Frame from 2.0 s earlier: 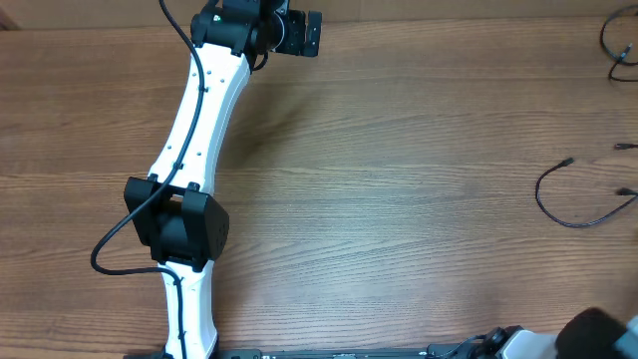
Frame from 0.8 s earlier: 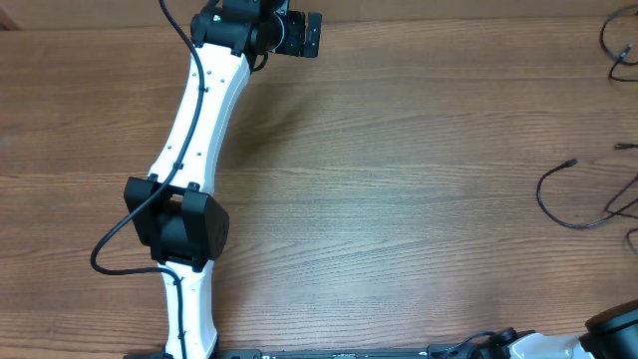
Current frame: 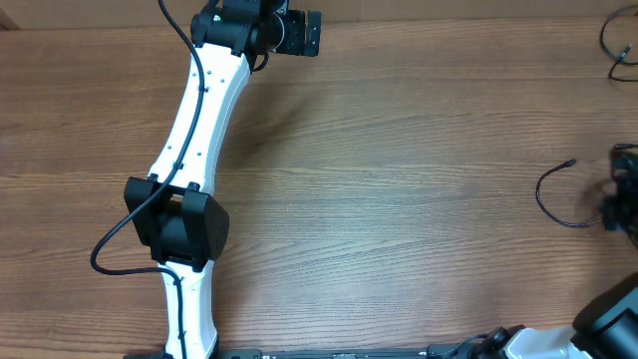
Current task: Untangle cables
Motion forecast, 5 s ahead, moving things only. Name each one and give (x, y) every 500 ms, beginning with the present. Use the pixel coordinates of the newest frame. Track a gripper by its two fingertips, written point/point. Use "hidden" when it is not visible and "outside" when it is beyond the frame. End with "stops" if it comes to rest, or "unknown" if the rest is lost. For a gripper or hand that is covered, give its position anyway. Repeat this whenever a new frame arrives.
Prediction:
robot's left gripper: (271, 30)/(318, 34) (267, 30)/(315, 34) (264, 31)/(313, 35) (252, 35)/(302, 38) (262, 42)/(310, 45) stops
robot's right gripper: (615, 152)/(610, 195) (511, 43)/(545, 59) (442, 16)/outside (469, 31)/outside (478, 178)/(573, 114) (432, 169)/(489, 117) (439, 153)/(498, 113) (446, 156)/(492, 136) (442, 163)/(488, 145) (444, 152)/(490, 132) (449, 190)/(504, 155)

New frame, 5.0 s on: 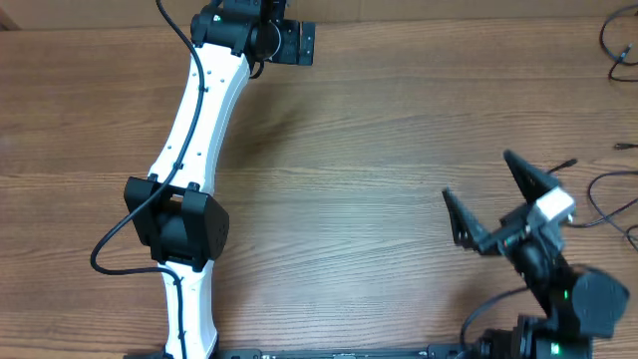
robot's left gripper: (262, 44)/(310, 47) (262, 44)/(310, 46) (261, 43)/(309, 46) (261, 43)/(309, 46) (261, 43)/(309, 46) (261, 43)/(309, 46) (260, 44)/(308, 47) (211, 37)/(266, 40) (155, 129)/(215, 124) (148, 186)/(204, 177) (146, 204)/(200, 194)
robot's right gripper: (449, 190)/(504, 155) (449, 237)/(508, 196) (449, 225)/(509, 191) (446, 211)/(500, 188) (476, 198)/(527, 200) stops

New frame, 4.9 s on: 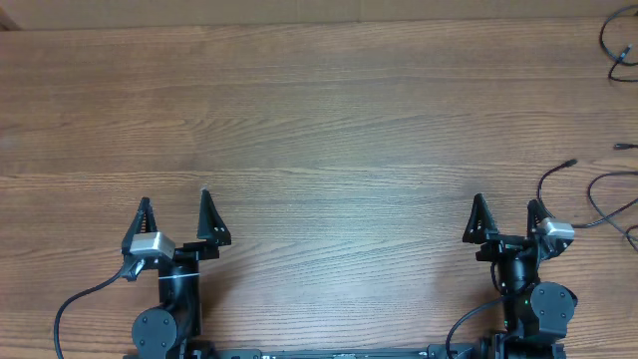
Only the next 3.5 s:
robot's left gripper: (148, 200)/(203, 191) (155, 217)/(208, 207) (158, 214)/(213, 210) stops

